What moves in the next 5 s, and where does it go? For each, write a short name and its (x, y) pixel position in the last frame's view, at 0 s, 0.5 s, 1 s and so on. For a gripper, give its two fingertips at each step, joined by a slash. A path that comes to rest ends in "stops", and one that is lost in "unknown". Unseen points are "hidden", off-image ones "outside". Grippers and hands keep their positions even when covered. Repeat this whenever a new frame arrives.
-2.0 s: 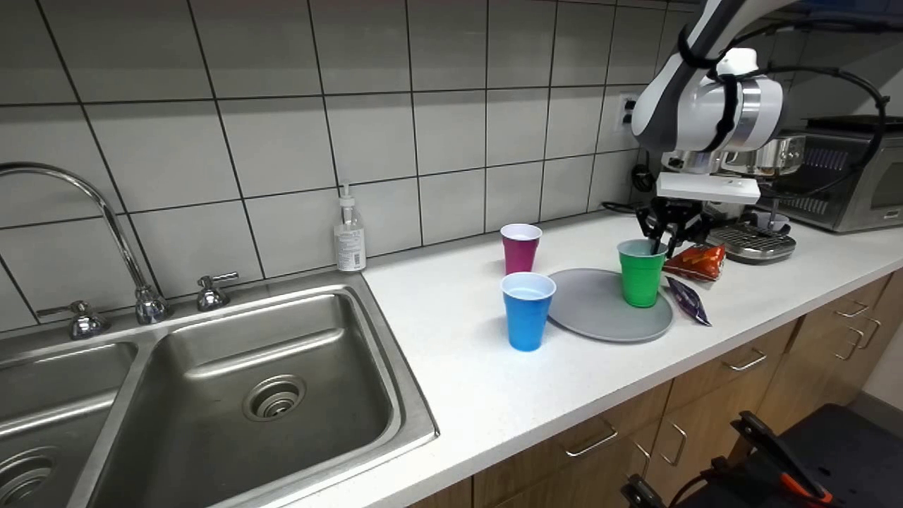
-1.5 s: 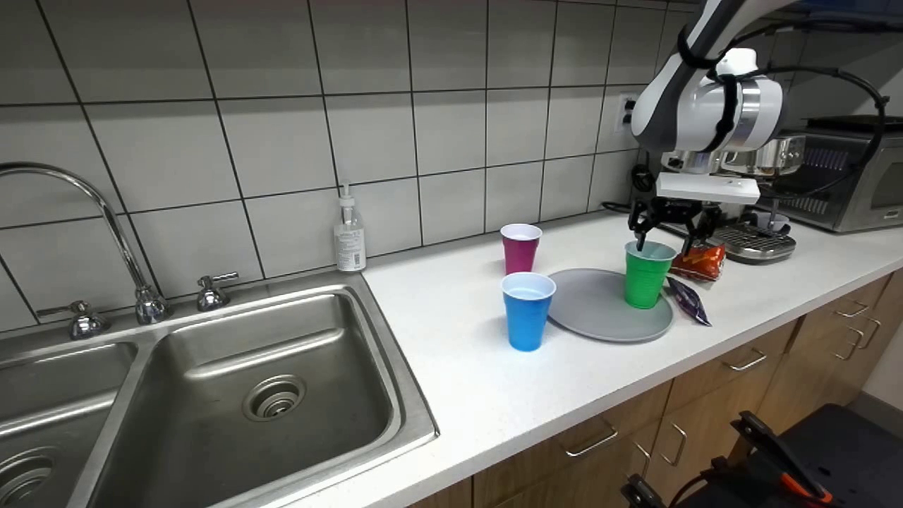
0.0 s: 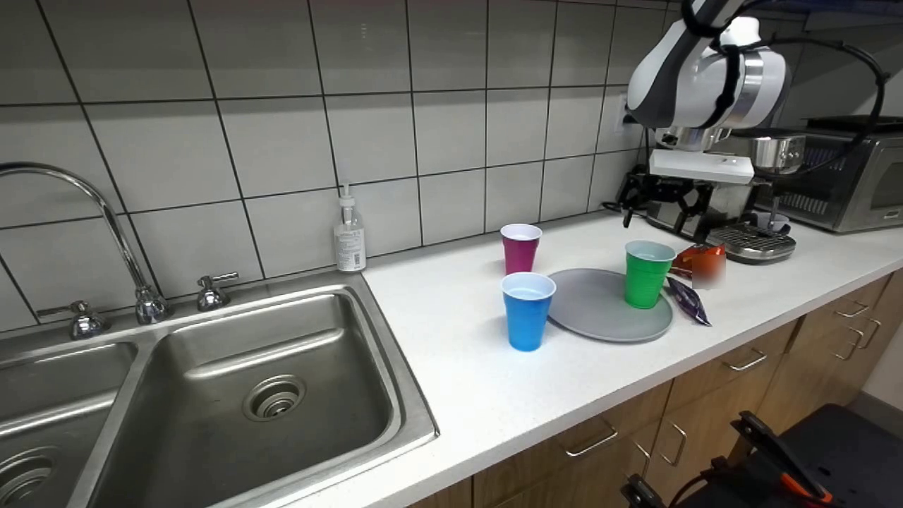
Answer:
gripper: (675, 231)/(628, 227) (648, 230)/(603, 227) (616, 231)/(572, 228) (590, 225)/(547, 223) (571, 222)/(528, 220) (555, 224)/(513, 223) (543, 225)/(502, 224) (535, 229)/(496, 229) (530, 233)/(491, 232) (524, 235)/(485, 235) (521, 237)/(483, 237)

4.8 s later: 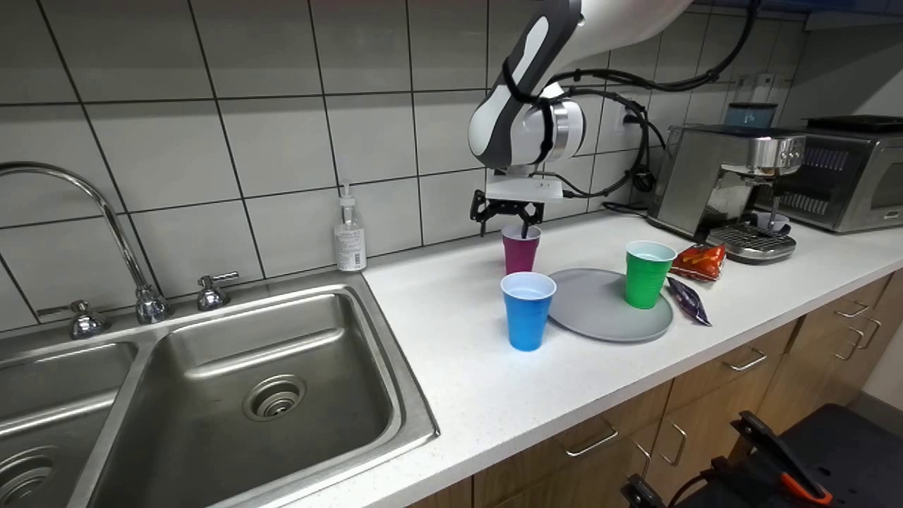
magenta plastic cup: (519, 250) (519, 250) (519, 250) (518, 250) (517, 250) (522, 246) (529, 241) (542, 241) (559, 248) (568, 255) (573, 260)
gripper: (521, 237)/(483, 236) (518, 240)/(486, 239) (506, 243)/(496, 243) (505, 239)/(503, 239) (504, 236)/(502, 236) (504, 228)/(502, 228) (513, 222)/(510, 222) (528, 222)/(526, 222) (546, 229)/(544, 229) (554, 236)/(551, 236) (559, 239)/(557, 239)

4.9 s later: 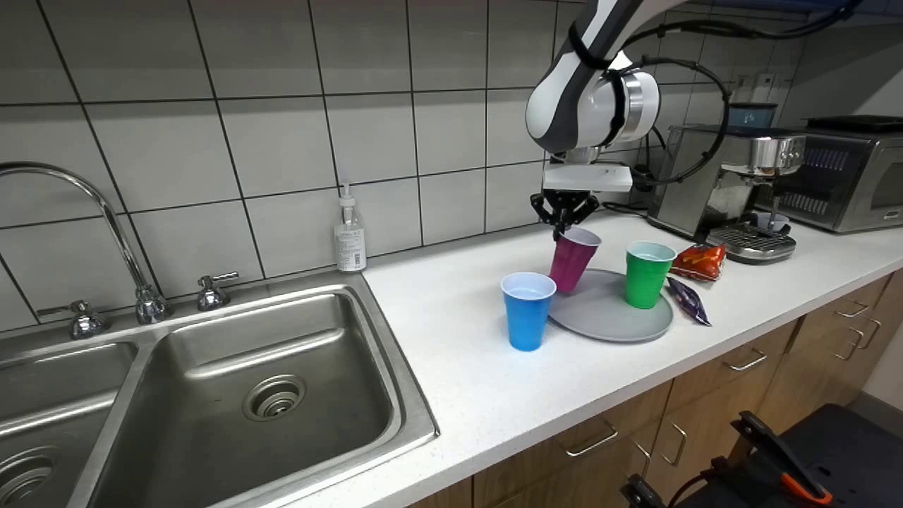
gripper: (559, 239)/(556, 239) (561, 241)/(558, 241) (561, 245)/(559, 245) (563, 248)/(560, 248) (570, 248)/(554, 249) (582, 242)/(543, 243) (581, 233)/(539, 234) (582, 226)/(538, 227) stops

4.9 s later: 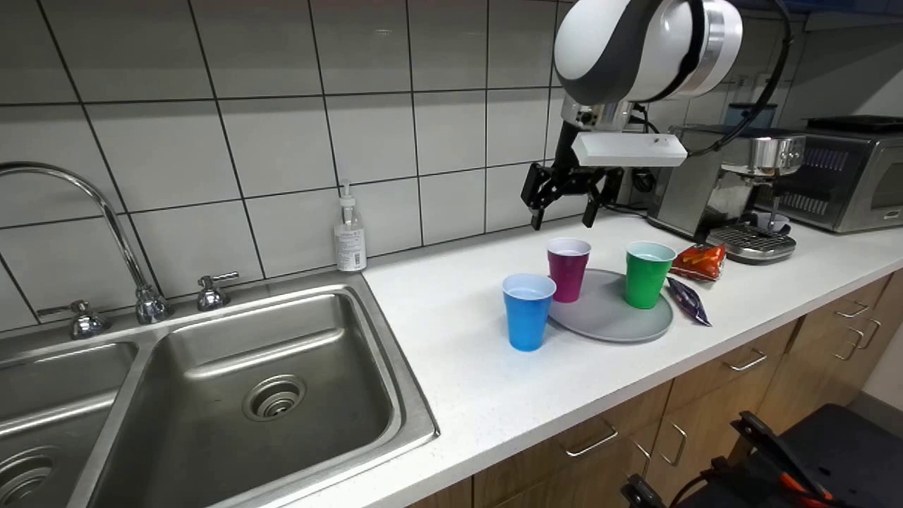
gripper: (584, 223)/(538, 228) (576, 232)/(531, 240) (571, 246)/(526, 256) (570, 257)/(525, 270) (564, 269)/(521, 284) (554, 273)/(510, 289) (546, 277)/(503, 292) (542, 282)/(500, 297) (539, 284)/(497, 299) (537, 287)/(496, 302) (538, 293)/(497, 308)

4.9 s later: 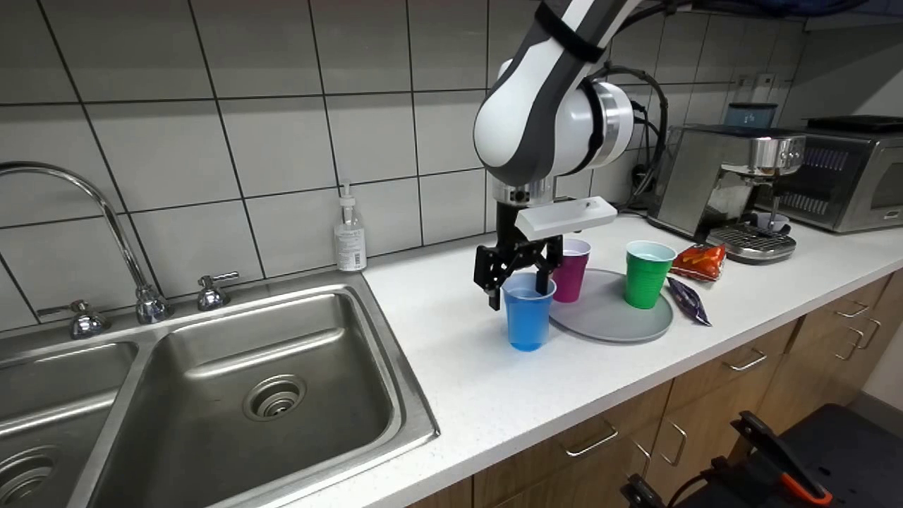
blue plastic cup: (528, 310) (528, 310) (529, 310) (534, 310) (533, 306) (535, 297) (552, 286) (578, 279) (596, 277) (612, 279) (622, 278)
gripper: (538, 292)/(497, 307) (538, 294)/(497, 309) (526, 303)/(507, 310) (517, 306)/(515, 306) (516, 302)/(515, 303) (515, 289)/(514, 289) (534, 279)/(532, 280) (565, 273)/(563, 274) (585, 271)/(583, 272) (602, 276)/(600, 277) (613, 274)/(612, 275)

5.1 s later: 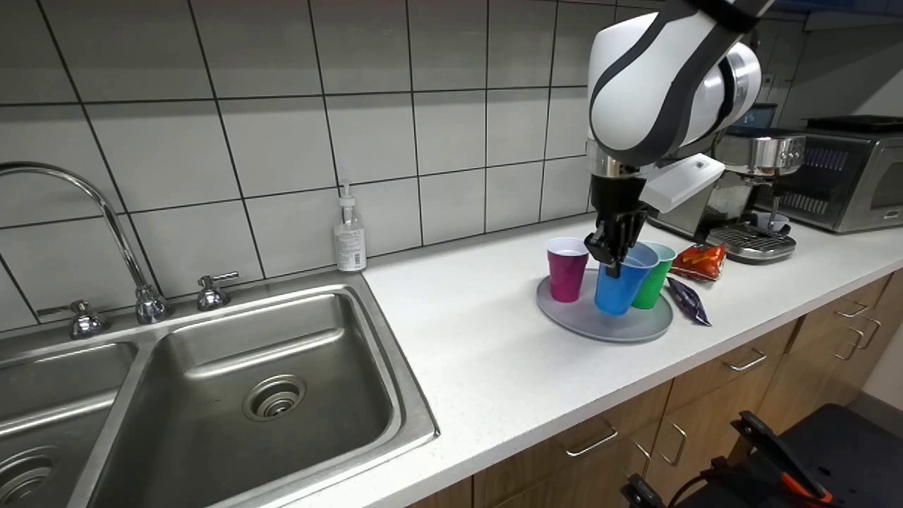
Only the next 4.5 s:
blue plastic cup: (624, 278) (625, 283) (624, 288) (622, 291) (621, 296) stops
gripper: (614, 274)/(613, 275) (616, 281)/(615, 282) (614, 285)/(613, 286) (613, 287)/(611, 288) (614, 287)/(611, 290) (621, 277)/(604, 294) (624, 260)/(598, 284) (634, 243)/(604, 263) (651, 226)/(617, 243) (655, 223)/(621, 240)

